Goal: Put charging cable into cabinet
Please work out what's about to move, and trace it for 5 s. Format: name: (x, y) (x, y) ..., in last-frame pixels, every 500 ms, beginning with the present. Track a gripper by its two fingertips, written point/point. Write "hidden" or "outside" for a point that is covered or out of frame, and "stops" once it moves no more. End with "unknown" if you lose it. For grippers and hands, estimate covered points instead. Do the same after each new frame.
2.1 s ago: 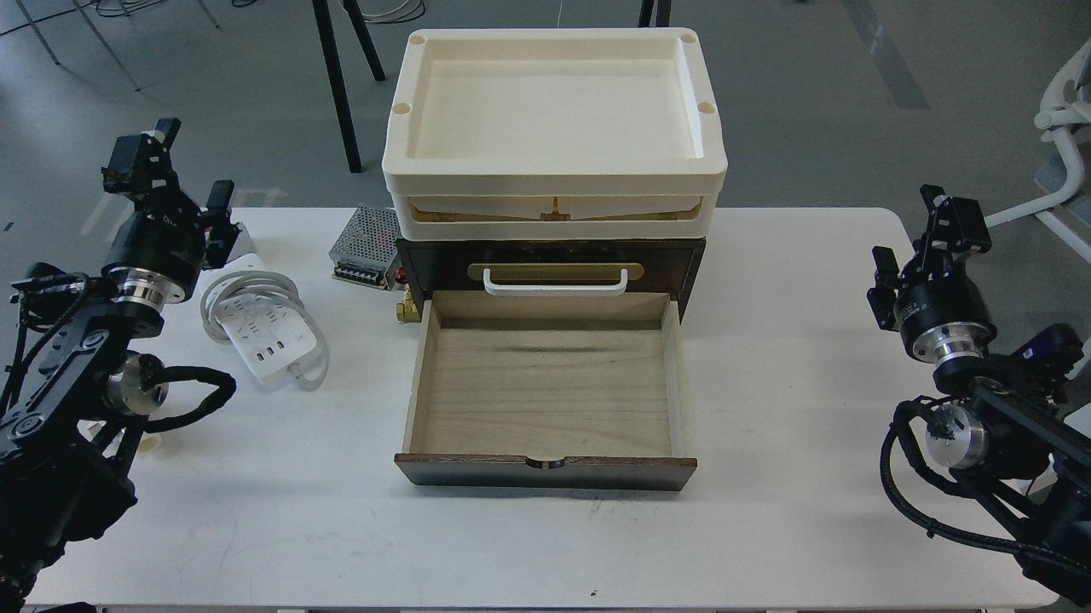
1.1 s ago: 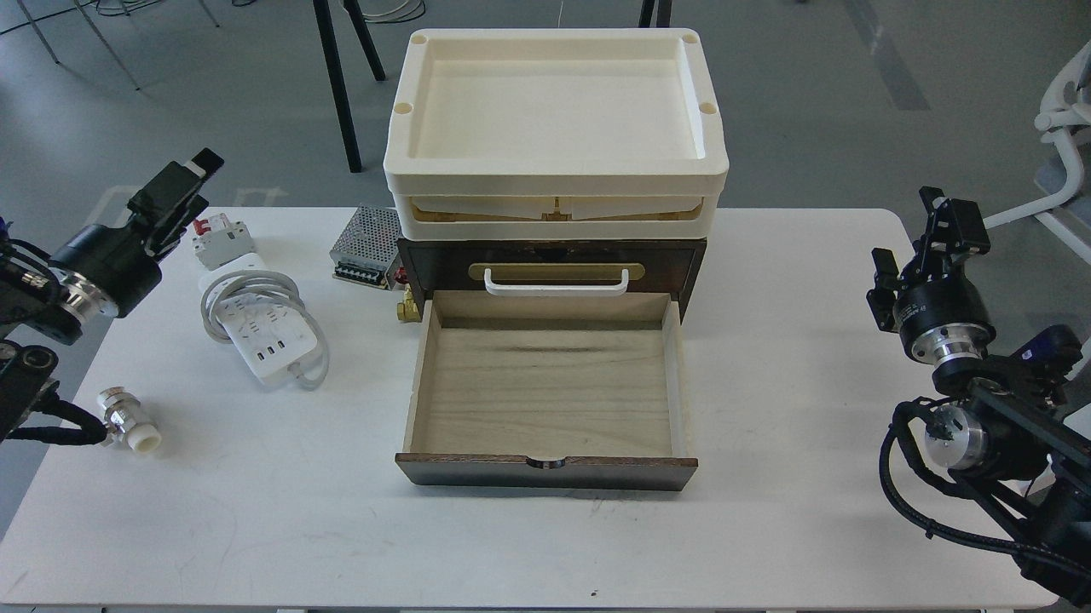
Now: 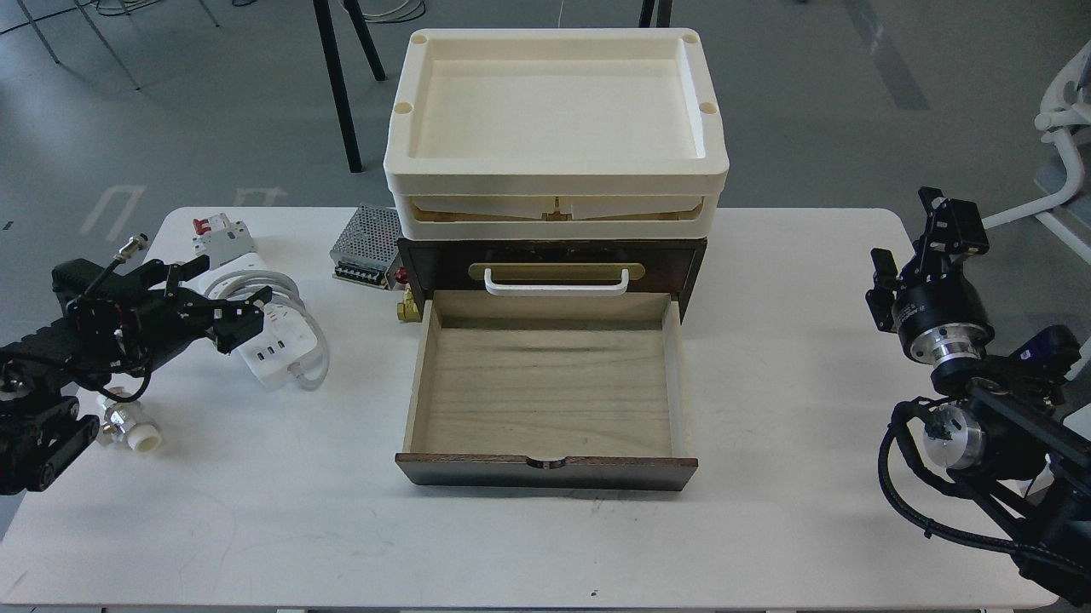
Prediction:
white power strip with coiled cable: (262, 322) (262, 322) (262, 322) (266, 323) (271, 324) (275, 325) (261, 314) (204, 283) (130, 235) (52, 123) (50, 10)
robot's left gripper: (256, 298)/(197, 274) (281, 289)/(225, 268) (290, 301)/(232, 281) (291, 320)/(261, 305) (295, 330)/(255, 311) (277, 314)/(273, 313) (251, 289)/(249, 289) (154, 262)/(153, 262) (40, 228)/(39, 228) outside outside

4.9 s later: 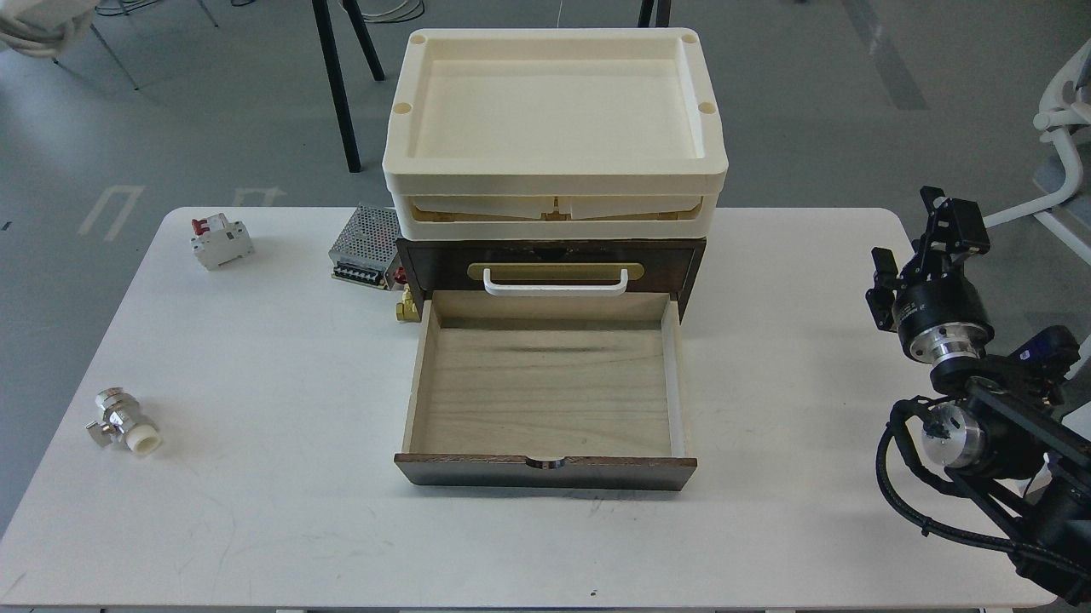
white power strip with coiled cable: (34, 10) (184, 3) (425, 58) (555, 236) (568, 336) (555, 369) (547, 375) (542, 380) (540, 374) stops
robot's left gripper: outside outside outside (564, 195)/(562, 195) (566, 287)/(564, 286) (538, 329)/(536, 328) (537, 334)/(534, 334) (543, 337)/(517, 339) (507, 318)/(480, 332) (270, 212)/(280, 264) (175, 172)/(217, 231)

